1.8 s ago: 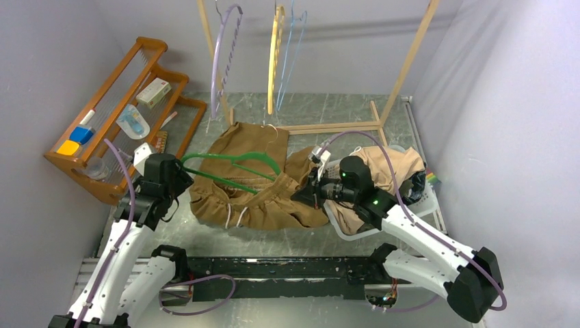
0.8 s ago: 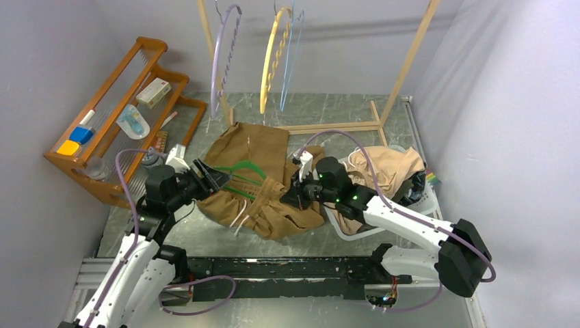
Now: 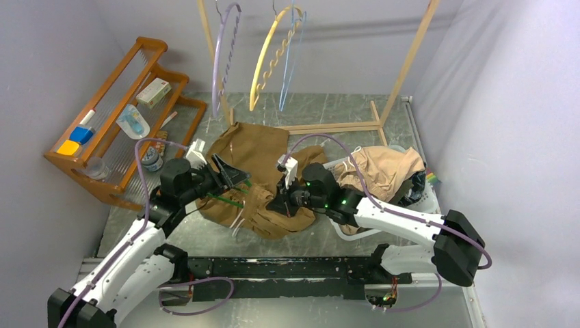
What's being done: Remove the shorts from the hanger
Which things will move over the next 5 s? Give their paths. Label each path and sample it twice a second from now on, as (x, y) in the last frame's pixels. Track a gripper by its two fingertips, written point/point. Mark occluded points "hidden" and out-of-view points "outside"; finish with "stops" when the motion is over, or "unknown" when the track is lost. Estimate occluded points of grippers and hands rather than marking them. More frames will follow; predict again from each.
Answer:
green hanger: (223, 188) (219, 187) (212, 186) (208, 186) (203, 184) (197, 183) (189, 178) (204, 182) (219, 184) (228, 184) (235, 184)
robot's left gripper: (241, 180)/(250, 175) (242, 178)/(247, 175) (236, 182)/(240, 179) (232, 185)/(236, 181) (221, 180)/(225, 177) (214, 177)/(218, 174) (207, 173)/(211, 170) (221, 173)/(224, 170) (232, 174)/(235, 170) (242, 175)/(245, 172) (233, 176)/(243, 168)
robot's right gripper: (267, 206)/(267, 206) (266, 205)/(267, 204) (261, 213)/(267, 205) (255, 205)/(256, 204) (278, 207)/(278, 207) (289, 204)/(289, 204) (285, 205)/(285, 205) (277, 199)/(289, 195) (273, 213)/(284, 199) (274, 209)/(275, 209) (278, 207)/(278, 207)

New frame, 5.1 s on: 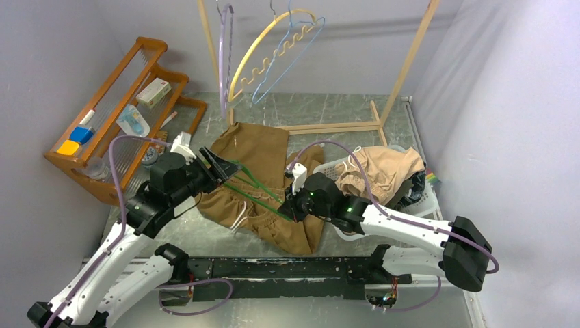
green hanger: (237, 184) (237, 185) (237, 185) (237, 187) (236, 187) (236, 188) (236, 188) (236, 193) (246, 191) (265, 180) (296, 162)
robot's left gripper: (229, 174)/(240, 166) (215, 151)/(232, 141) (216, 152)/(233, 143) (210, 154)/(226, 148) (208, 148)/(224, 142) (205, 153)/(216, 149) (212, 149)/(212, 148) (209, 147)/(213, 144) (194, 146)/(215, 133) (187, 159)/(208, 146) (193, 165)/(214, 153)
robot's right gripper: (279, 209)/(279, 209) (278, 209)/(279, 209) (277, 211)/(277, 210) (279, 209)/(280, 209) (277, 212)/(277, 212) (278, 209)/(278, 209) (277, 208)/(278, 208) (272, 214)/(272, 213) (277, 215)/(277, 215) (299, 195)/(299, 195) (323, 182)/(323, 182)

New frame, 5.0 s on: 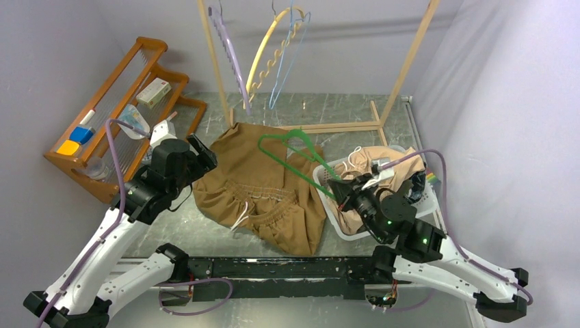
green hanger: (299, 160) (332, 134) (336, 98) (325, 80) (328, 64) (327, 54) (328, 51) (325, 52) (325, 48) (332, 54) (332, 55)
robot's left gripper: (194, 165)/(215, 154) (198, 167)/(220, 156) (198, 168)/(223, 157) (199, 170)/(223, 159) (200, 171)/(225, 160) stops
robot's right gripper: (330, 179)/(330, 179) (350, 156)/(350, 156) (346, 114)/(346, 114) (340, 97)/(340, 97) (348, 85)/(348, 85) (342, 73)/(342, 73) (341, 71)/(342, 71) (338, 72)/(338, 72) (337, 64)/(338, 64) (346, 76)/(346, 76) (337, 87)/(356, 87)

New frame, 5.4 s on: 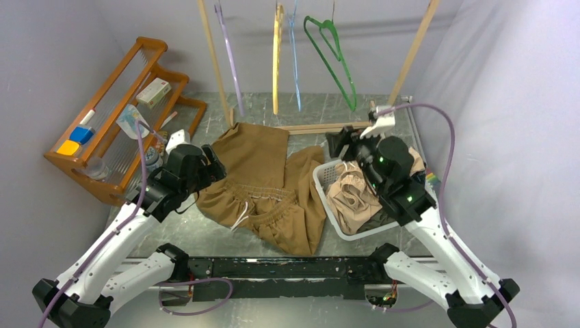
robot's left gripper: (199, 178)/(224, 167) (184, 182)/(210, 170) (173, 180)/(199, 168) (170, 181)/(197, 169) (172, 181)/(199, 170) (171, 181)/(198, 169) (163, 183)/(190, 169) stops
robot's right gripper: (327, 132)/(346, 130) (289, 208)/(307, 197) (262, 214)/(282, 195) (251, 212)/(271, 195) (259, 215)/(279, 200) (252, 206)/(273, 189) (251, 208)/(269, 189) (243, 214)/(259, 193) (243, 214)/(259, 194) (258, 204)/(275, 186) (257, 209)/(260, 206)

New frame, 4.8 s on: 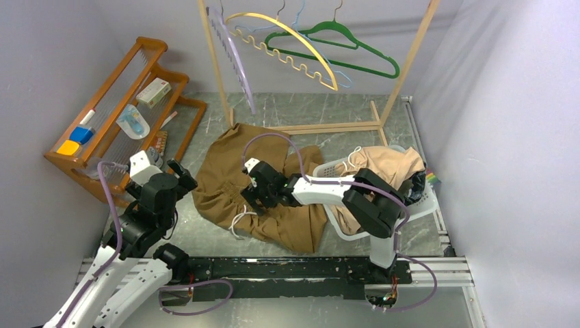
brown shorts: (260, 189) (263, 194) (272, 197) (266, 199) (266, 199) (267, 197) (281, 184) (314, 159) (352, 151) (391, 156) (373, 175)
robot's right gripper: (255, 209)/(270, 194) (262, 217)/(262, 217) (260, 190)/(261, 190) (258, 231)/(269, 218) (250, 235)/(267, 216) (258, 223)/(258, 223) (279, 173)/(280, 172) (330, 134)/(331, 134) (378, 128)/(379, 128) (429, 132)/(430, 132) (378, 161)/(379, 161)

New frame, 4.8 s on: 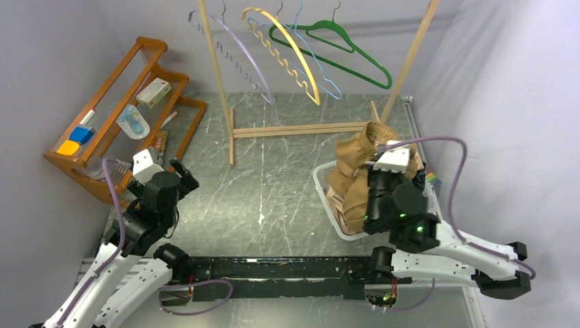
brown shorts: (374, 174) (370, 178) (370, 178) (371, 177) (371, 177) (371, 180) (365, 180) (364, 180) (358, 181) (353, 183) (353, 184)
robot's right gripper: (388, 153)/(389, 153) (371, 161)/(372, 161) (373, 159)/(386, 161) (367, 152)/(395, 155) (362, 149)/(394, 152) (368, 160)/(399, 163) (343, 162)/(372, 170) (336, 169)/(368, 174) (333, 173)/(364, 167) (325, 179)/(358, 167) (320, 173)/(347, 164)

